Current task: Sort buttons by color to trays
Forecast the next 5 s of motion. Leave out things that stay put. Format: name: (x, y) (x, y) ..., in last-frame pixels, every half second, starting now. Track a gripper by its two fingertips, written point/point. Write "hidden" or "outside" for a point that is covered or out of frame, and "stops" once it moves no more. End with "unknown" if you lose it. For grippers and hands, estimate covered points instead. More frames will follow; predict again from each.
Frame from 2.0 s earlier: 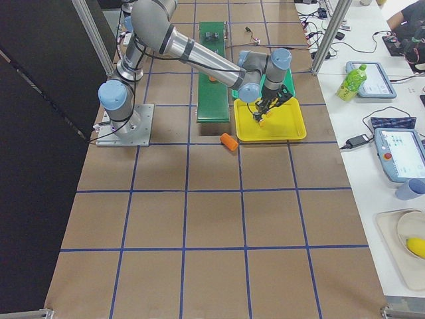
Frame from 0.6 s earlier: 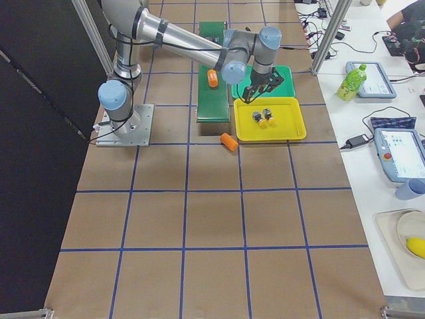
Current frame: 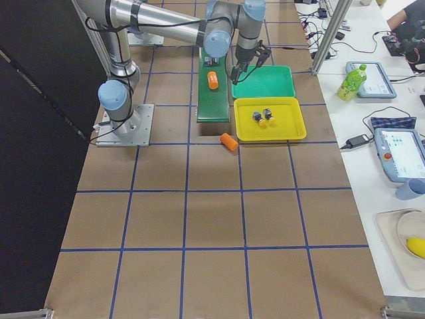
green push button with dark body: (211, 61) (211, 63) (211, 65) (211, 68) (212, 70) (212, 72) (212, 75) (212, 78) (212, 80) (212, 82) (213, 83)
green push button with dark body: hidden hidden (212, 47) (212, 48) (212, 51) (212, 53) (212, 55) (212, 57) hidden hidden hidden
orange cylinder with white print: (212, 80) (212, 83) (212, 85) (212, 88) (212, 90) (213, 93) (213, 96) (213, 98) (213, 101) (213, 103) (213, 106)
robot's right gripper: (242, 70)/(233, 82) (231, 60)/(230, 73) (228, 60)/(228, 73) (226, 62)/(227, 75) (223, 63)/(224, 77) (221, 63)/(223, 77) (219, 64)/(220, 78) (220, 65)/(222, 78) (217, 69)/(219, 82) (212, 75)/(214, 88) (210, 78)/(211, 91)

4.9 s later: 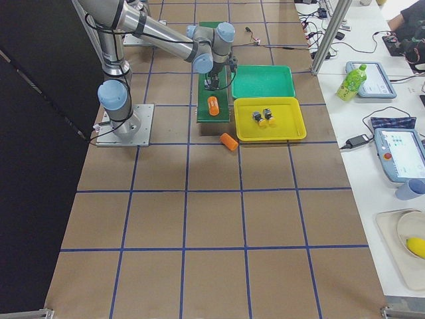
green push button with dark body: (212, 84) (219, 82) (226, 80) (234, 80) (243, 85) (252, 89) stops
green push button with dark body: hidden hidden hidden (212, 69) (212, 72) (212, 74) (212, 76) (212, 79) (212, 81) (212, 83) (213, 85)
orange cylinder with white print: (213, 106) (213, 108) (213, 111) (214, 118) (216, 131) (218, 144) (212, 149) (206, 153) (203, 154) (201, 155) (199, 156)
robot's right gripper: (210, 78)/(211, 91) (212, 82)/(213, 91) (220, 82)/(221, 87) (245, 78)/(246, 83) (253, 83)/(255, 88) (253, 76)/(256, 87) (237, 67)/(240, 79) (217, 66)/(219, 78) (210, 68)/(211, 81) (211, 73)/(212, 86) (211, 79)/(211, 92)

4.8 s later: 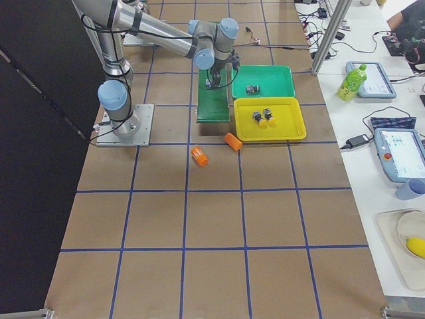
green push button with dark body: (212, 84) (213, 86) (215, 85) (229, 74) (242, 70) (247, 74) (253, 78) stops
robot's right gripper: (211, 77)/(212, 90) (210, 82)/(211, 93) (212, 84)/(212, 90) (230, 70)/(231, 76) (247, 67)/(248, 73) (251, 76)/(252, 82) (251, 76)/(254, 86) (250, 66)/(252, 79) (232, 54)/(232, 68) (214, 44)/(213, 58) (213, 46)/(212, 59)

